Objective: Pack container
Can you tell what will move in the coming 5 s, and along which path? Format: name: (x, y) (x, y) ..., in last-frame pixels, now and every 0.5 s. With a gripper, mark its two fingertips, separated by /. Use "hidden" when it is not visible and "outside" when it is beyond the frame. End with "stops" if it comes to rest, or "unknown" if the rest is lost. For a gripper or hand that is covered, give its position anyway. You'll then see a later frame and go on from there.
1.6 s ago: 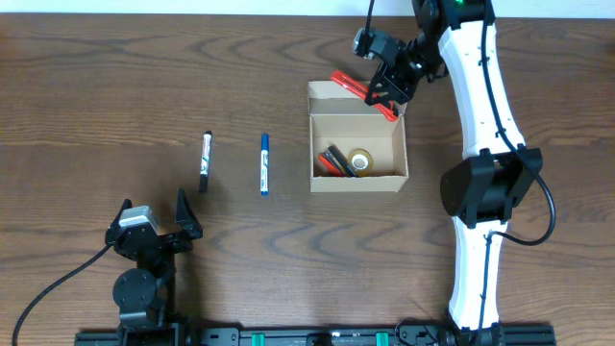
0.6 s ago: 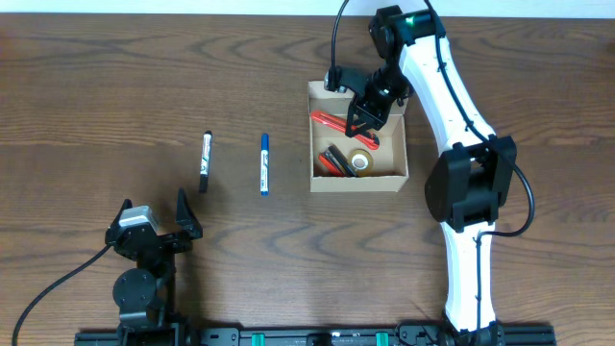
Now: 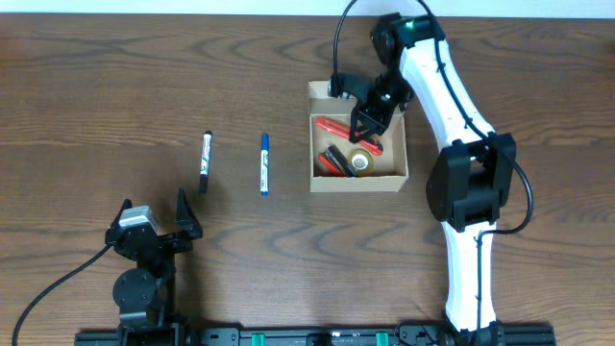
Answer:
red utility knife: (349, 136) (349, 142) (350, 149) stops
robot's left gripper: (132, 202)/(181, 192) (132, 202)/(181, 192) (132, 202)/(181, 192) (132, 202)/(181, 192) (132, 202)/(181, 192) (132, 202)/(181, 192) (132, 202)/(181, 192) (132, 202)/(181, 192) (132, 202)/(181, 192) (131, 201)/(181, 191) (114, 186)/(169, 178)
robot's right gripper: (353, 138)/(354, 137) (353, 147)/(354, 147) (354, 152)/(354, 152) (355, 151)/(356, 149) (354, 153)/(358, 146) (354, 143)/(358, 137) (394, 71)/(407, 56) (524, 40)/(563, 28) (551, 49)/(611, 46) (539, 68)/(596, 66) (539, 68)/(595, 66)

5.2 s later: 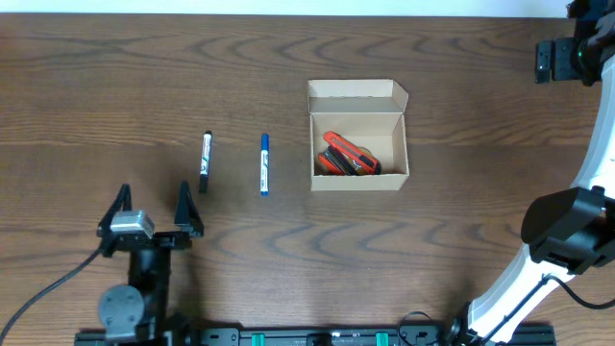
robot's left gripper: (128, 186)/(183, 182) (46, 179)/(136, 180) (137, 122)/(193, 127) (136, 115)/(187, 114) (169, 138)/(214, 137) (172, 138)/(216, 137) (174, 145)/(217, 142) (177, 150)/(220, 147) (182, 158)/(223, 155) (187, 164)/(227, 160) (194, 163)/(220, 161)

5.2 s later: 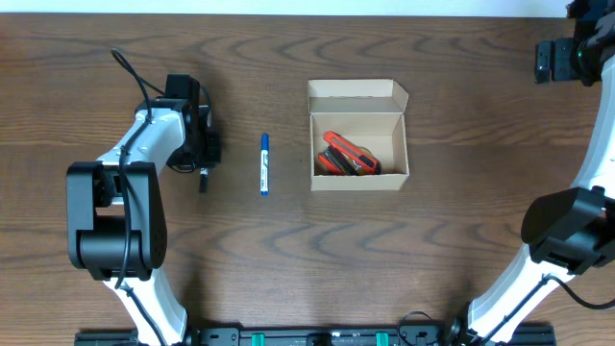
black-capped white marker: (206, 161) (207, 161) (242, 63) (296, 72) (344, 105) (358, 134) (354, 147) stops
robot's left gripper: (201, 163)/(211, 162) (205, 166)/(206, 166) (236, 66)/(237, 66) (329, 47)/(331, 48) (354, 99)/(356, 100) (357, 136)/(358, 137) (353, 150)/(354, 150) (349, 151)/(350, 151) (346, 149)/(351, 151) (344, 146)/(354, 151) (330, 73)/(347, 83)

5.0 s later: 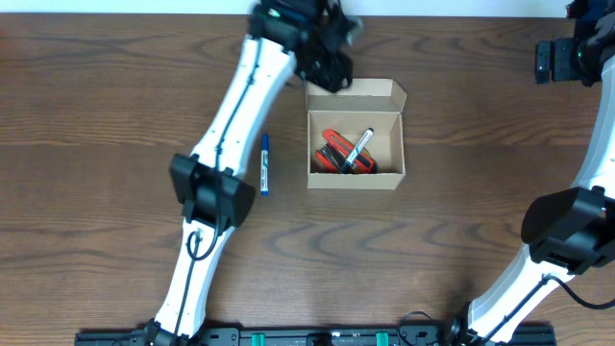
robot's left gripper: (332, 81)/(350, 90) (256, 55)/(287, 64) (234, 57)/(275, 63) (200, 102)/(253, 112) (232, 133)/(275, 136) (237, 157)/(272, 154) (239, 164)/(273, 163) (244, 170)/(277, 171) (242, 172)/(274, 174) (243, 174)/(274, 176) (262, 176)/(263, 176)

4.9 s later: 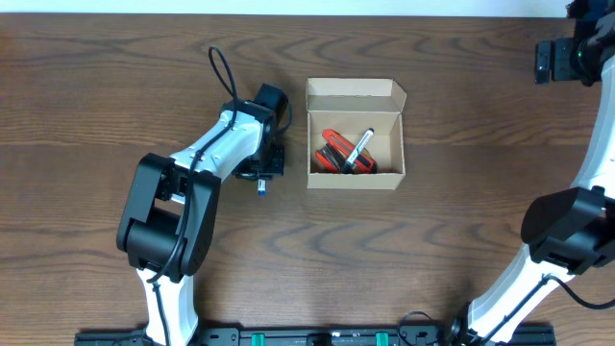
blue-capped white marker: (262, 164) (268, 144) (297, 46) (351, 72) (354, 117) (352, 130) (352, 135) (352, 140) (351, 143) (346, 149) (340, 152)
robot's left gripper: (261, 176)/(263, 176) (262, 173)/(264, 173) (291, 49)/(293, 49) (361, 72)/(363, 73) (345, 131)/(346, 132) (347, 151)/(348, 152) (346, 149)/(347, 149) (344, 151)/(345, 152) (344, 150)/(345, 151) (337, 157)/(345, 161) (335, 155)/(348, 162)

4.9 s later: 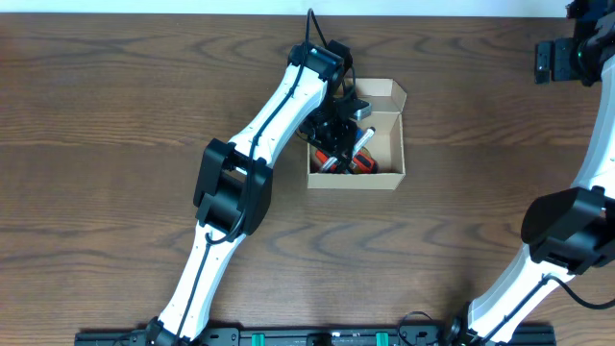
robot's left gripper: (336, 155)/(347, 162) (351, 102)/(364, 111) (264, 30)/(289, 38) (175, 22)/(202, 20) (238, 73)/(242, 72) (253, 87)/(253, 87) (269, 95)/(269, 94) (275, 101)/(275, 100) (280, 105)/(280, 105) (284, 109)/(285, 108) (289, 114)/(290, 114)
robot's right gripper: (538, 68)/(595, 67) (538, 68)/(595, 67) (538, 68)/(595, 67) (523, 49)/(576, 48) (497, 22)/(532, 19) (499, 55)/(499, 55) (470, 79)/(470, 79) (439, 94)/(439, 94) (415, 105)/(415, 105) (405, 117)/(405, 117) (402, 114)/(402, 114)

